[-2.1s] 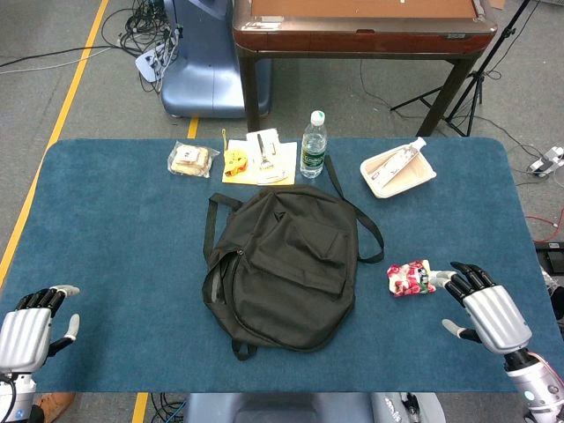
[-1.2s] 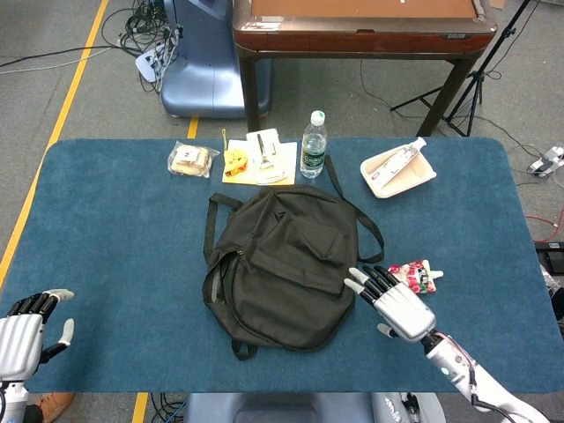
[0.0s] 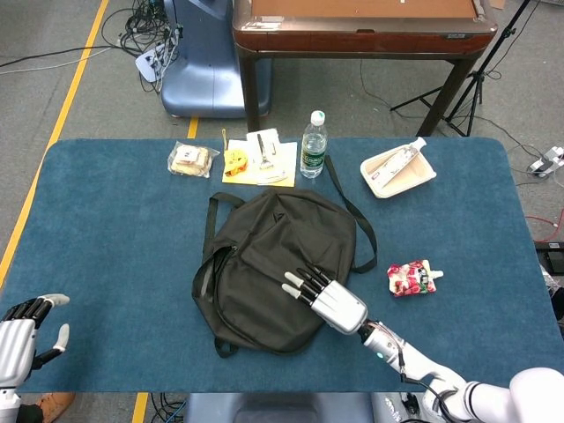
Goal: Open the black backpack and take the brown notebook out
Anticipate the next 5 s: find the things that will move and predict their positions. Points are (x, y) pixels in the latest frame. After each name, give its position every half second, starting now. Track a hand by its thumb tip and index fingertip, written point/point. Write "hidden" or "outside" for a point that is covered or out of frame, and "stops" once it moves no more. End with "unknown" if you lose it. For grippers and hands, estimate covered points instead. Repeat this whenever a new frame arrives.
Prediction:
left robot hand: (66, 325)/(68, 300) (68, 326)/(70, 300) (69, 326)/(71, 300) (68, 326)/(70, 301) (71, 323)/(74, 298) (93, 311)/(101, 286) (146, 308)/(157, 288) (205, 324)/(216, 314) (224, 312)/(235, 305) (233, 306)/(244, 297) (238, 304)/(255, 288)
right robot hand: (319, 323)/(283, 286) (310, 339)/(270, 304) (293, 350)/(247, 312) (274, 343)/(235, 304) (277, 326)/(262, 311) (302, 297)/(293, 285) (332, 271)/(323, 258) (330, 261)/(322, 248) (327, 260)/(320, 248) (326, 263)/(319, 252) (324, 267)/(317, 256)

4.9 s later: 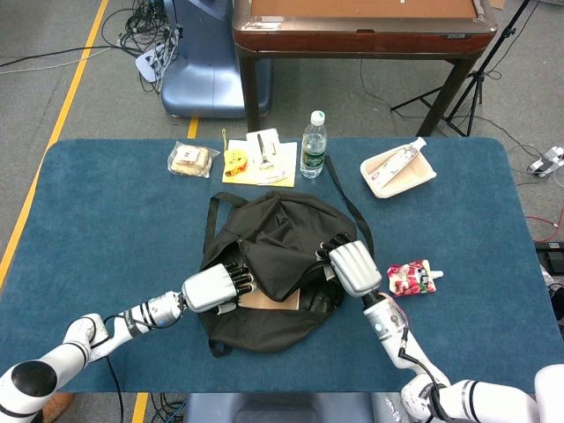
black backpack: (279, 269) (279, 269) (279, 269) (279, 269) (279, 269) (283, 268) (286, 268) (288, 266) stops
brown spiral notebook: (271, 274) (271, 274) (272, 274) (272, 274) (275, 274) (281, 273) (285, 273) (287, 272) (285, 272) (282, 274) (277, 279)
left robot hand: (237, 305)/(253, 289) (242, 300)/(262, 285) (244, 299)/(263, 283) (245, 299)/(263, 284) (249, 297)/(270, 282) (254, 298)/(274, 280) (258, 300)/(276, 282) (262, 300)/(283, 285) (264, 299)/(277, 292) (265, 298)/(273, 291) (256, 291)/(262, 283)
right robot hand: (324, 267)/(317, 256) (322, 269)/(315, 257) (321, 271)/(314, 259) (321, 272)/(314, 261) (323, 271)/(316, 259) (326, 267)/(319, 255) (334, 252)/(329, 240) (345, 240)/(340, 228) (350, 234)/(345, 224) (352, 232)/(348, 223) (353, 237)/(349, 227)

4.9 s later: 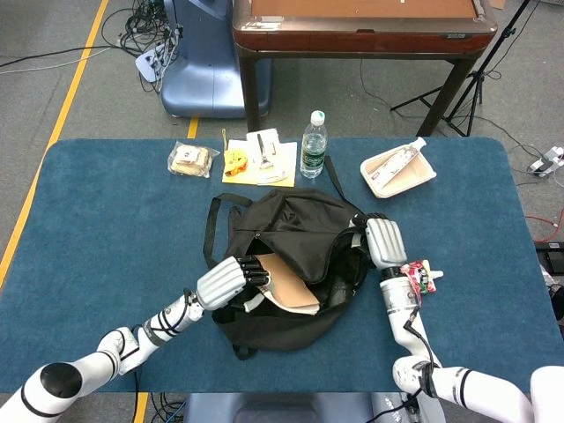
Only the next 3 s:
brown spiral notebook: (280, 279) (262, 277) (223, 247) (202, 214) (211, 235) (216, 262) (207, 278)
left robot hand: (263, 296)/(268, 287) (229, 269)/(240, 264) (188, 233)/(199, 226) (181, 200)/(191, 191) (201, 224)/(209, 214) (203, 266)/(207, 225) (165, 259)/(166, 210)
right robot hand: (354, 234)/(350, 225) (349, 248)/(344, 237) (329, 293)/(314, 268) (337, 318)/(318, 263) (373, 294)/(369, 233) (401, 283)/(403, 220) (424, 281)/(428, 220)

